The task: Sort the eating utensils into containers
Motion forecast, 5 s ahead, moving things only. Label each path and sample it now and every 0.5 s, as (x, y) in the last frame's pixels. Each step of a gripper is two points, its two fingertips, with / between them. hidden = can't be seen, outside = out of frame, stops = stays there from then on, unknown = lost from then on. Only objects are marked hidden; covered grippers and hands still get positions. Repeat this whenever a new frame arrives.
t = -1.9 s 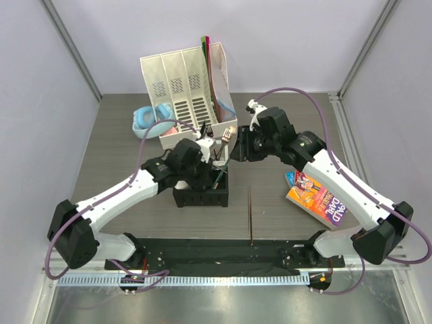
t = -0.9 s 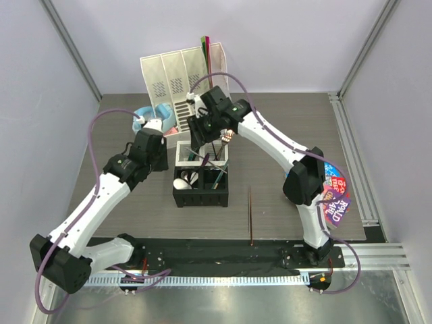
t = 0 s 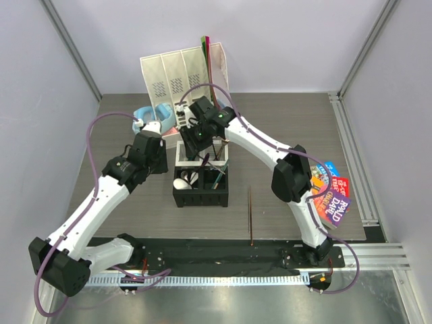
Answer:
silver chopstick: (207, 161) (206, 148) (207, 138) (212, 158) (213, 167) (211, 172) (207, 176) stops
robot's left gripper: (158, 163)/(165, 162) (159, 167)/(166, 166) (162, 169)/(169, 169) (165, 171)/(172, 170) (170, 172)/(176, 172) (173, 170)/(178, 171) (175, 173)/(181, 174) (173, 169)/(178, 169) (173, 166)/(178, 165) (177, 164)/(181, 163) (177, 164)/(181, 163)
robot's right gripper: (188, 156)/(194, 153) (191, 150)/(191, 150) (190, 114)/(190, 114) (196, 136)/(197, 136) (204, 144)/(204, 143) (207, 158)/(208, 157) (208, 161)/(215, 156) (239, 148)/(250, 148) (250, 192)/(261, 191) (248, 208)/(256, 207) (246, 211)/(247, 211)

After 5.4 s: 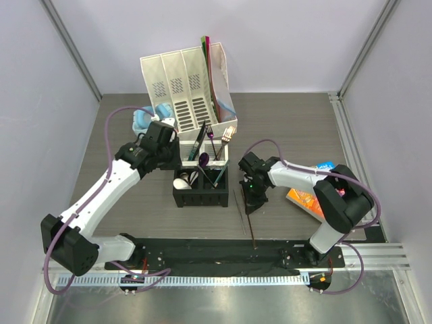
copper chopstick: (248, 218) (248, 188) (242, 153) (220, 150) (213, 157) (211, 162) stops
robot's left gripper: (177, 164)/(181, 163) (178, 164)/(182, 164) (177, 164)/(181, 164) (174, 165)/(179, 165) (172, 168)/(177, 168) (173, 168)/(178, 168) (174, 168)/(178, 169) (178, 167)/(182, 167) (174, 166)/(178, 166) (168, 165)/(173, 165) (166, 168)/(171, 168)
robot's right gripper: (248, 212)/(248, 212) (249, 190)/(249, 190) (244, 148)/(244, 148) (216, 142)/(216, 142) (213, 153)/(213, 153) (214, 160)/(220, 157) (224, 159)/(234, 156) (247, 191)/(257, 189) (239, 202)/(248, 201) (237, 205)/(245, 203) (233, 200)/(240, 199)

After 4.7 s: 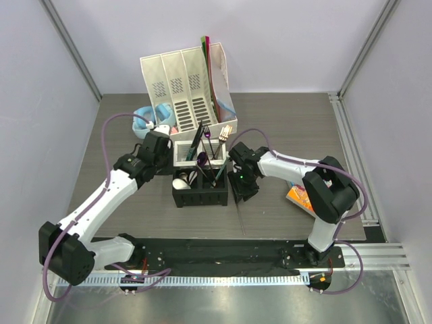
black and white utensil caddy: (200, 173) (198, 173) (198, 173) (198, 173) (198, 173) (198, 173) (198, 173) (198, 173) (200, 172) (205, 172) (209, 173)
copper chopstick: (209, 163) (207, 162) (207, 162) (207, 162) (207, 162) (207, 162) (207, 162) (207, 162) (209, 162) (215, 163) (220, 164)
silver chopstick: (239, 212) (239, 212) (239, 215) (258, 220) (215, 156) (213, 159) (212, 164) (211, 166) (212, 167) (216, 168) (221, 169)
robot's left gripper: (167, 166)/(172, 166) (166, 169)/(171, 169) (166, 169)/(171, 169) (168, 169)/(172, 169) (170, 168)/(174, 168) (171, 168)/(175, 168) (171, 166)/(176, 166) (170, 163)/(176, 163) (177, 155)/(183, 155) (183, 150)/(187, 150) (192, 163)/(194, 163)
robot's right gripper: (236, 203)/(244, 200) (232, 204)/(239, 202) (238, 212)/(238, 212) (257, 213)/(258, 212) (211, 146)/(211, 146) (209, 154)/(209, 154) (212, 157)/(216, 156) (217, 151)/(225, 148) (246, 126)/(255, 125) (256, 131)/(266, 131) (257, 138)/(266, 138)

